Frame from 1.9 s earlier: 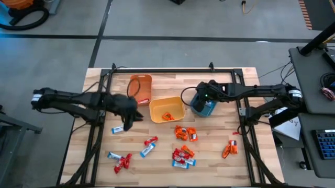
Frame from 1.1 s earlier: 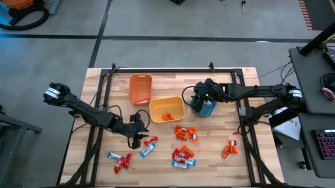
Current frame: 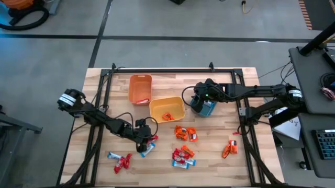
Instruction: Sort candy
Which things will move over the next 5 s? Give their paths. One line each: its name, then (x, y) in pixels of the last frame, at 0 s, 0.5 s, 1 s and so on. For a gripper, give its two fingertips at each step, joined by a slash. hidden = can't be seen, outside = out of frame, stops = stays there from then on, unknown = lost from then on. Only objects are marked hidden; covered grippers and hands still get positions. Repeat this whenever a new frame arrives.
red wrapped candy: (151, 140) (149, 135) (143, 113) (138, 86) (140, 83) (145, 85) stops
robot's left gripper: (152, 137)/(153, 139) (151, 136)/(151, 136) (142, 106)/(142, 106) (136, 82)/(136, 82) (139, 82)/(140, 82) (140, 81)/(141, 83) (146, 89)/(148, 91) (152, 104)/(153, 107) stops
robot's right gripper: (192, 96)/(194, 93) (192, 96)/(194, 92) (192, 96)/(194, 92) (192, 96)/(194, 92) (192, 96)/(194, 93) (192, 97)/(194, 93) (191, 112)/(192, 108) (197, 128)/(199, 126) (194, 137)/(196, 134) stops

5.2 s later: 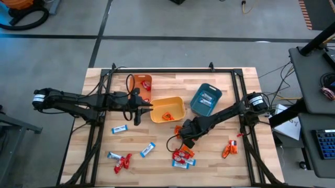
orange wrapped candy: (192, 134) (187, 126) (177, 116) (171, 110) (170, 109) (172, 109) stops
blue and white candy bar: (119, 129) (119, 129) (119, 129) (119, 129) (119, 129) (119, 129) (119, 129) (118, 129) (119, 128) hidden (148, 122)
robot's left gripper: (153, 106)/(153, 109) (153, 107)/(153, 110) (153, 111)/(154, 114) (141, 122)/(141, 124) (134, 127)/(134, 129) (125, 125)/(127, 130) (120, 124)/(122, 129) (121, 125)/(122, 128) (122, 127)/(122, 127) (132, 125)/(132, 125) (148, 123)/(148, 123)
robot's right gripper: (194, 135)/(194, 135) (193, 127)/(193, 127) (178, 116)/(178, 116) (173, 110)/(173, 110) (172, 109)/(173, 106) (172, 110)/(173, 105) (172, 110)/(173, 105) (172, 110)/(173, 105) (172, 110)/(173, 106) (172, 116)/(172, 111) (163, 128)/(162, 123)

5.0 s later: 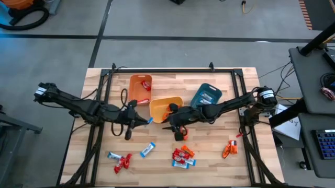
blue and white candy bar: (148, 122) (156, 125) (159, 126) (161, 125) hidden hidden hidden hidden hidden (204, 99) (204, 99)
robot's left gripper: (149, 123)/(149, 123) (156, 126)/(156, 126) (160, 127)/(160, 127) (159, 125)/(159, 125) (153, 119)/(153, 121) (148, 119)/(149, 121) stops
robot's right gripper: (162, 128)/(162, 123) (159, 126)/(158, 121) (159, 127)/(158, 124) (160, 126)/(159, 126) (177, 103)/(177, 103) (200, 93)/(201, 93) (201, 93)/(202, 92) (199, 95)/(200, 94) (189, 119)/(190, 118) (186, 133)/(187, 131) (184, 138)/(185, 137)

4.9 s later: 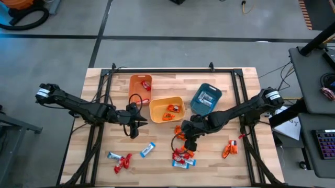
robot's right gripper: (184, 138)/(185, 136) (186, 142)/(186, 141) (184, 137)/(184, 135) (181, 133)/(181, 132) (181, 132)/(181, 130) (180, 131)/(180, 130) (180, 131)/(180, 130) (181, 136)/(181, 135) (182, 140)/(182, 133) (183, 140)/(183, 137) (182, 138)/(182, 138)

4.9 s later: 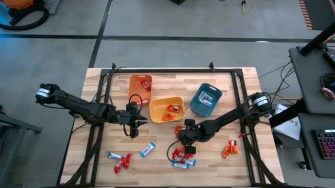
orange wrapped candy: (181, 135) (177, 127) (174, 111) (172, 106) (171, 108) (170, 109) stops
robot's left gripper: (147, 120)/(147, 122) (147, 120)/(147, 122) (145, 127)/(145, 129) (145, 128)/(145, 130) (146, 130)/(146, 132) (145, 139)/(145, 141) (146, 145)/(146, 151) (146, 144)/(146, 150) (145, 149)/(145, 155) (145, 152)/(145, 152) (145, 149)/(145, 149)
robot's right gripper: (183, 138)/(183, 138) (177, 124)/(177, 124) (174, 107)/(174, 107) (174, 106)/(174, 106) (173, 107)/(174, 105) (170, 111)/(172, 104) (174, 118)/(175, 110) (183, 131)/(183, 123) (185, 135)/(185, 127) (185, 136)/(185, 128) (181, 139)/(180, 131)

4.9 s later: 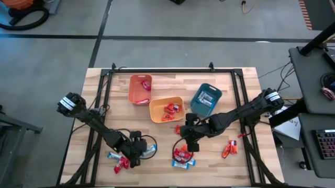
blue and white candy bar: (149, 150) (152, 142) (157, 131) (159, 125) (160, 123) (161, 122) (170, 114) (183, 103) hidden hidden (199, 107)
robot's left gripper: (144, 150)/(144, 150) (149, 142)/(149, 142) (154, 132)/(154, 132) (155, 127)/(155, 127) (157, 124)/(157, 124) (158, 123)/(158, 123) (158, 123)/(158, 123) (156, 132)/(156, 133) (132, 144)/(132, 146) (129, 148)/(129, 150) (129, 154)/(131, 158)
robot's right gripper: (183, 138)/(182, 130) (170, 141)/(168, 133) (166, 131)/(167, 123) (164, 129)/(165, 121) (163, 125)/(164, 117) (162, 121)/(163, 118) (164, 119)/(164, 118) (198, 91)/(198, 91) (207, 93)/(207, 92) stops

